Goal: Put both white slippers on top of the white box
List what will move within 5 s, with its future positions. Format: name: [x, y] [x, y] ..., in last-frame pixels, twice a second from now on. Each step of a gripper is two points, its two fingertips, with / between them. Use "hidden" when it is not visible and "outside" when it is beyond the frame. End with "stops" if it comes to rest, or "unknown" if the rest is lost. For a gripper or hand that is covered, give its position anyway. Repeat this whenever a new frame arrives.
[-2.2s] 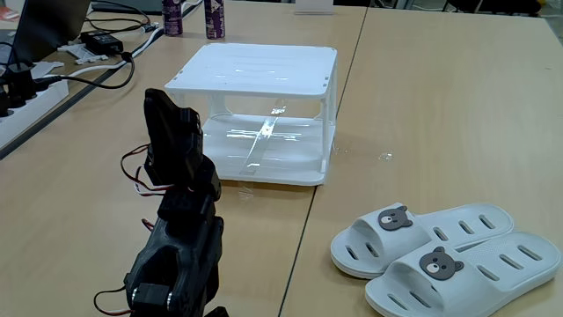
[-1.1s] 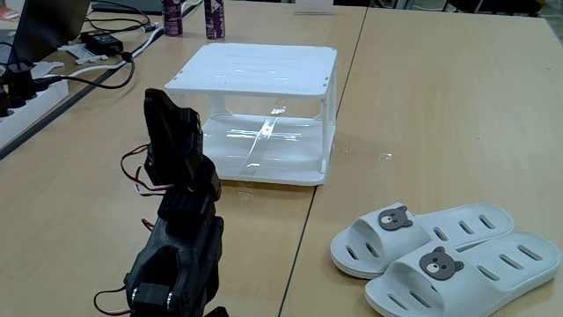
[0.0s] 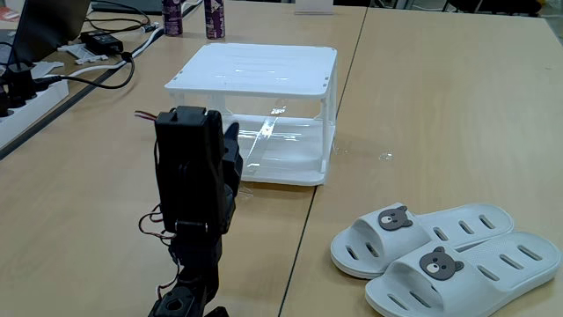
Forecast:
white slipper with bear: [421, 238] [421, 238] [421, 238] [421, 238] [426, 236] [428, 236] [429, 235] [438, 185] [453, 101] [329, 50] [172, 7]
gripper: [239, 125]/[239, 125] [267, 183]/[267, 183] [364, 236]/[364, 236] [369, 214]/[366, 225] [383, 205]/[381, 215] [389, 203]/[385, 224] [427, 198]/[423, 219] [418, 194]/[418, 195] [449, 78]/[449, 79] outside outside

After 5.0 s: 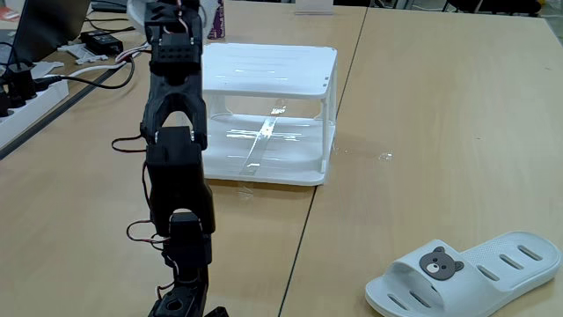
white slipper with bear: [172, 7] [173, 25] [210, 31] [210, 46] [210, 57] stops
gripper: outside outside outside/[210, 1] [210, 14]/[210, 15] [211, 24]/[210, 33] [212, 32]/[210, 46] [210, 31]/[208, 46] [200, 42]/[196, 64] [194, 28]/[190, 53] outside [228, 34]/[228, 34]

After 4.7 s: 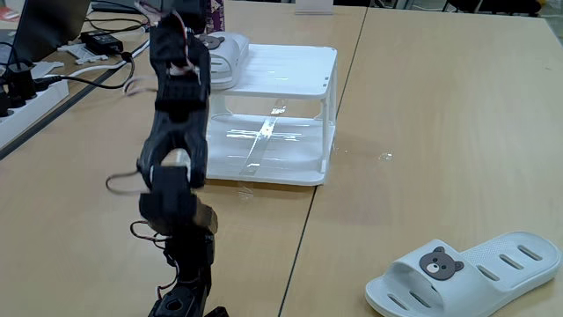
white slipper with bear: [463, 276] [463, 276] [463, 276] [463, 276] [463, 275] [463, 275] [464, 276] [468, 276] [485, 224] [475, 95] [332, 31]
gripper: outside [281, 84]/[281, 85] [362, 223]/[362, 223] [384, 267]/[384, 267] [390, 278]/[390, 278] [409, 263]/[403, 276] [438, 258]/[433, 271] [467, 248]/[462, 265] [480, 243]/[480, 244] [485, 57]/[485, 57] outside

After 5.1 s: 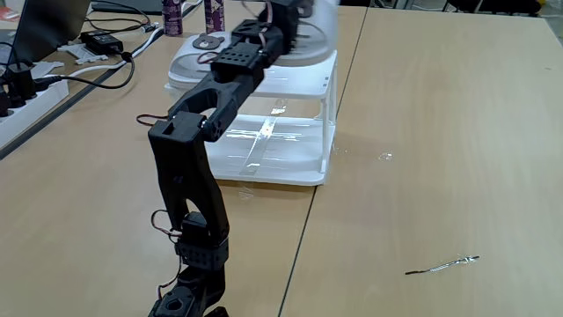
white slipper with bear: [301, 23] [269, 23] [281, 37] [281, 38] [284, 56] [284, 61] stops
gripper: outside outside [284, 9]/[283, 9] [284, 9]/[284, 11] [293, 33]/[292, 34] [293, 32]/[291, 44] [285, 34]/[282, 46] [281, 42]/[279, 54] [275, 39]/[273, 52] [271, 38]/[270, 41] outside

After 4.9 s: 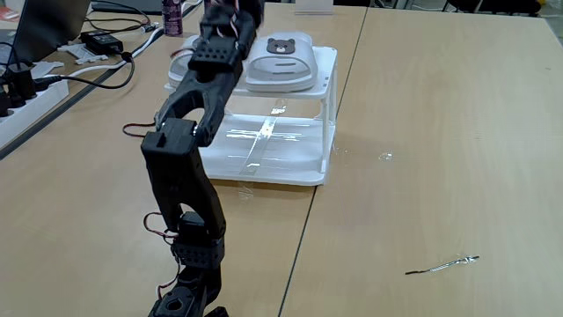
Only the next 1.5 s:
gripper: outside outside [206, 15]/[206, 15] [151, 81]/[151, 81]

